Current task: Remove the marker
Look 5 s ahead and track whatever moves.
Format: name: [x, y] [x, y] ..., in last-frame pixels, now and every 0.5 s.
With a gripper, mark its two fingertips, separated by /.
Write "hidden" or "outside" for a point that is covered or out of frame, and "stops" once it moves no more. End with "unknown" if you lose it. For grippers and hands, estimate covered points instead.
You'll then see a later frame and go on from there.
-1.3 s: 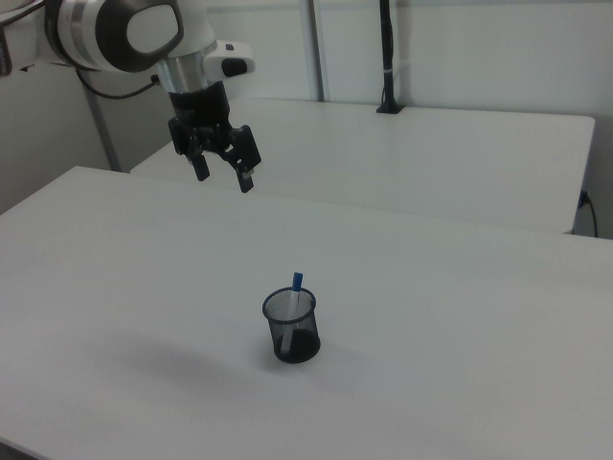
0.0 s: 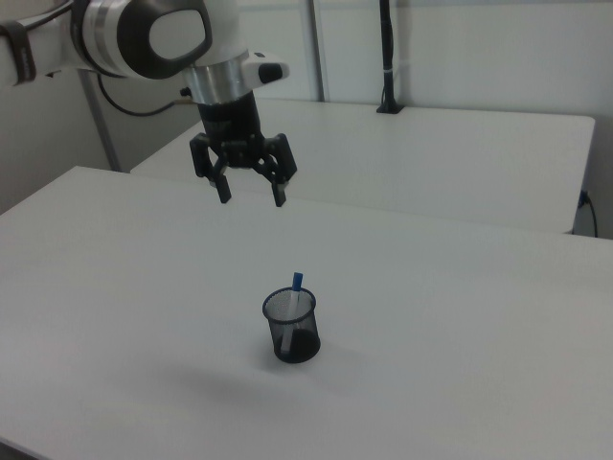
white marker with blue cap: [291, 313] [291, 313] [291, 313] [289, 301] [287, 287] [265, 286] [224, 295] [202, 303] [204, 307] [210, 306] [212, 306]
gripper: [281, 203]/[231, 201] [316, 252]/[268, 251] [322, 280]/[282, 276] [312, 285]/[286, 281] [302, 277]/[294, 275] [276, 203]/[268, 202] [223, 235]/[214, 233] [225, 278]/[218, 276] [228, 283]/[221, 281] [234, 285]/[220, 279] [244, 259]/[211, 249]

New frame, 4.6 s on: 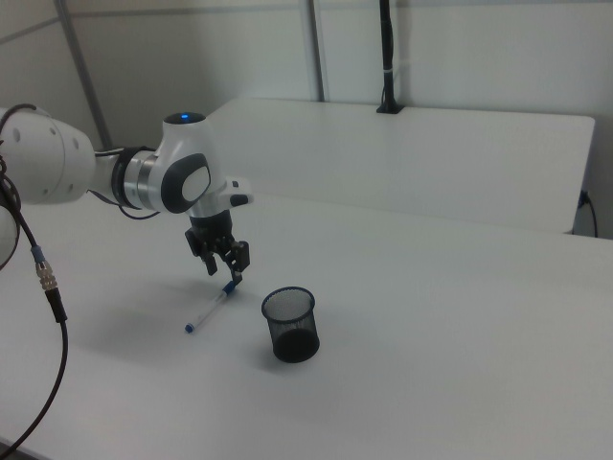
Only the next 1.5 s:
gripper: [238, 283]/[216, 275] [242, 244]/[209, 235] [229, 190]/[194, 181] [222, 182]/[187, 170]

